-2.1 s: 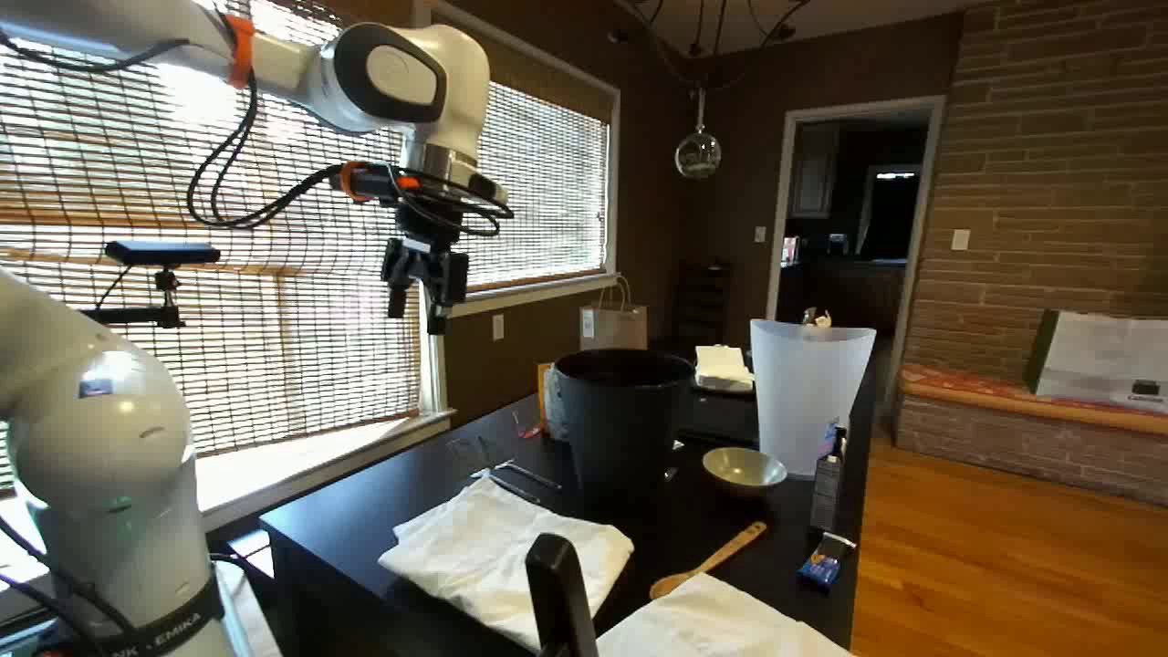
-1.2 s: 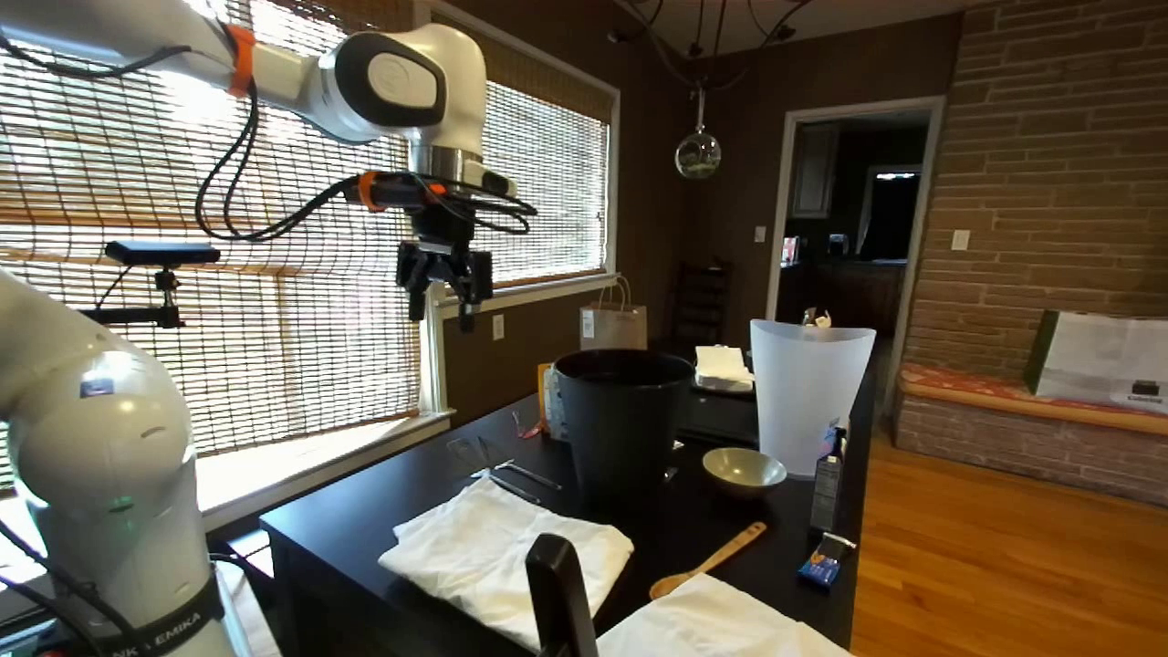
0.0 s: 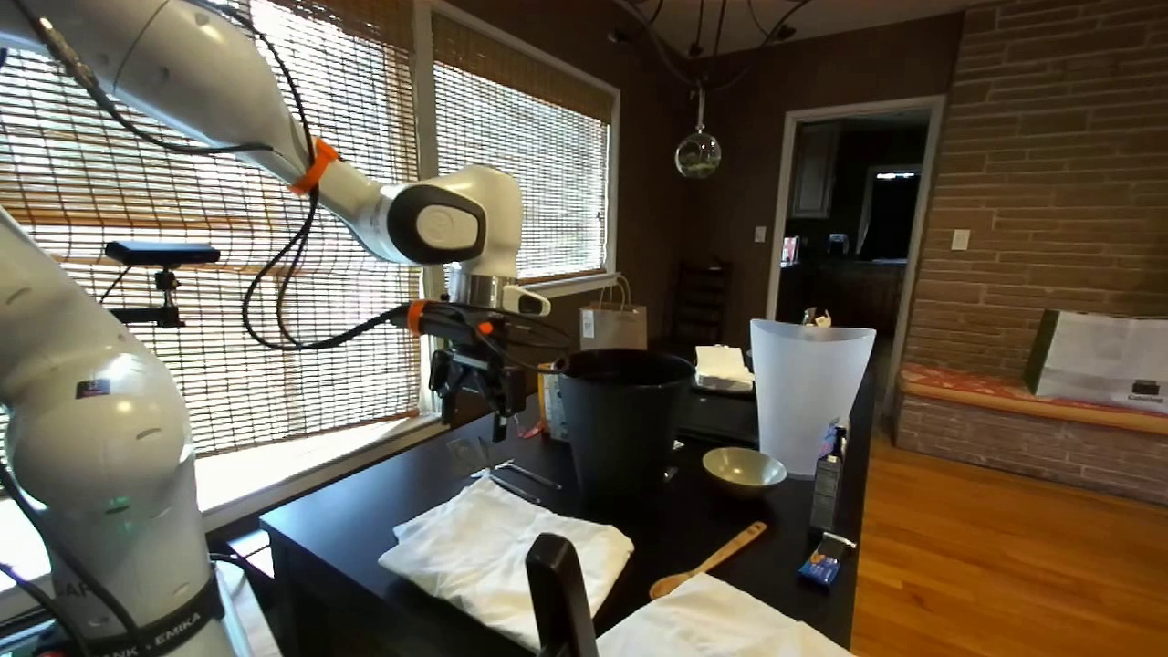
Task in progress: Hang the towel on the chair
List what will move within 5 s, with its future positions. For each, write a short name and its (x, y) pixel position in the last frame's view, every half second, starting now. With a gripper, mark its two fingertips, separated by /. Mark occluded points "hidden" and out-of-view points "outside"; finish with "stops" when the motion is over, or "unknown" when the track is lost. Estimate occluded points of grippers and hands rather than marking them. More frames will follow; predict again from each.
white towel: (506, 555) (506, 555) (506, 555) (506, 555) (506, 555) (506, 555) (504, 554) (502, 553) (518, 544) (545, 536) (548, 533)
gripper: (500, 441)/(453, 425) (528, 509)/(480, 488) (559, 572)/(509, 545) (594, 583)/(546, 555) (615, 592)/(566, 565) (602, 596)/(572, 577) (577, 571)/(573, 568) (576, 537)/(573, 536) (561, 495)/(558, 493) (564, 465)/(561, 464) (563, 460)/(560, 458)

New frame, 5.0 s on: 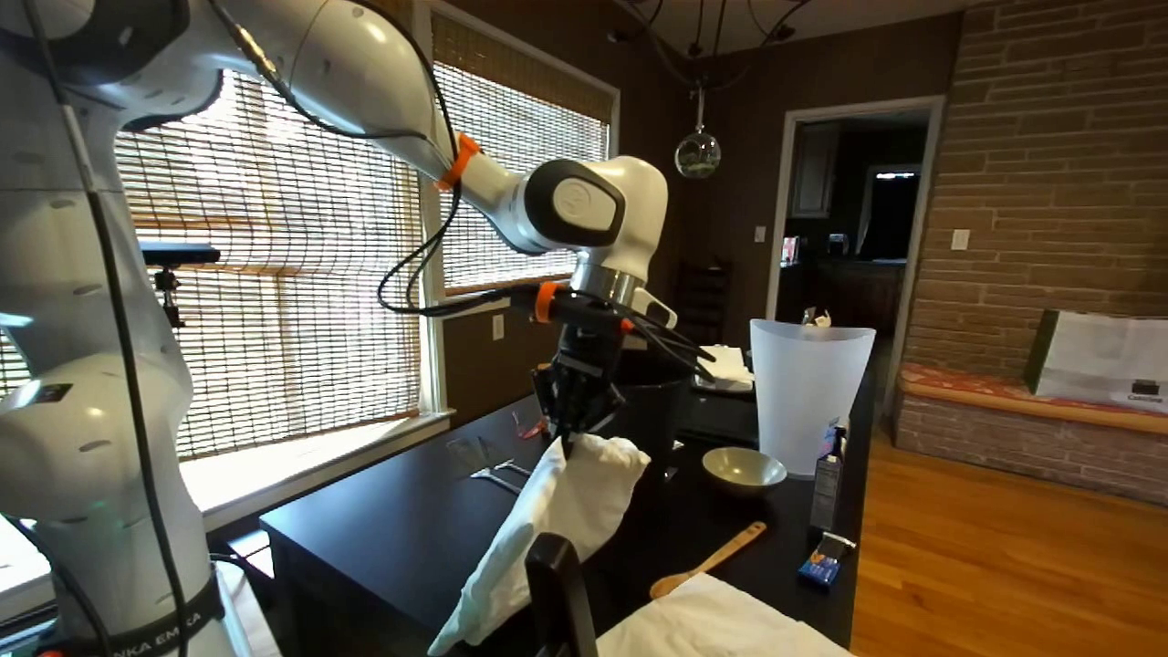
white towel: (548, 533) (526, 536) (496, 537) (459, 536) (434, 541) (448, 548) (518, 568) (548, 595) (560, 606) (549, 614) (541, 618)
gripper: (563, 460)/(560, 458) (555, 448)/(552, 447) (499, 418)/(495, 416) (469, 399)/(464, 397) (449, 396)/(444, 393) (456, 415)/(450, 412) (536, 492)/(529, 488) (584, 570)/(578, 565) (640, 632)/(633, 626) outside outside

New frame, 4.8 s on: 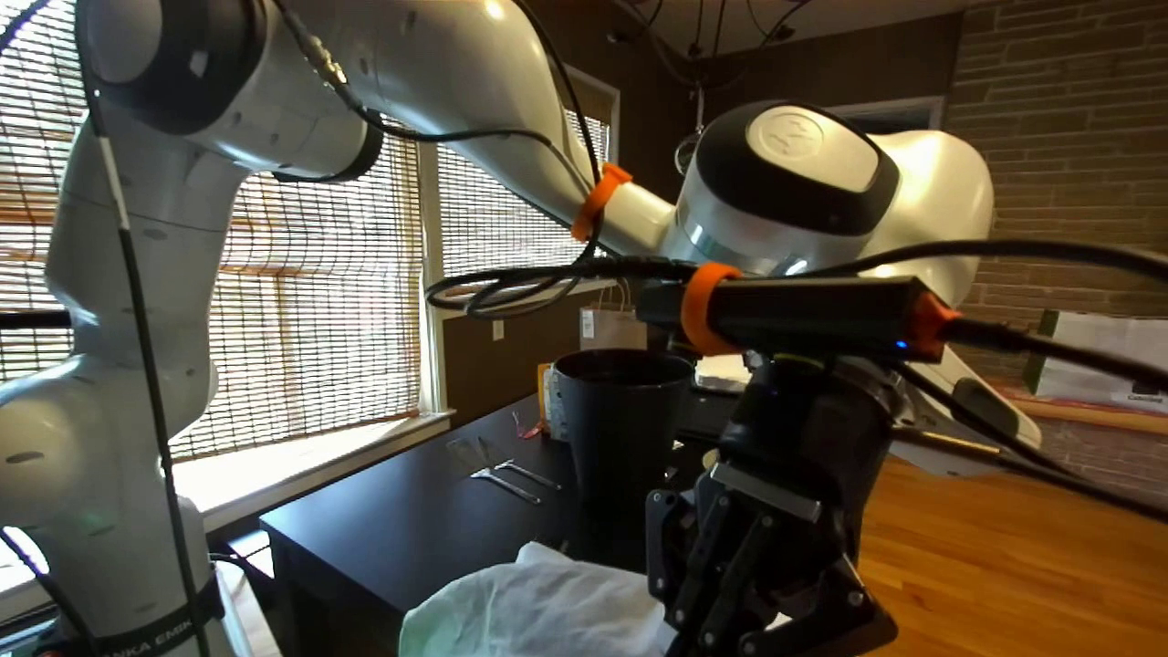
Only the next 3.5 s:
white towel: (544, 617) (537, 619) (528, 620) (526, 622) (521, 622) (513, 622) stops
gripper: outside outside outside outside outside outside outside/(676, 631) (761, 514)/(661, 470)

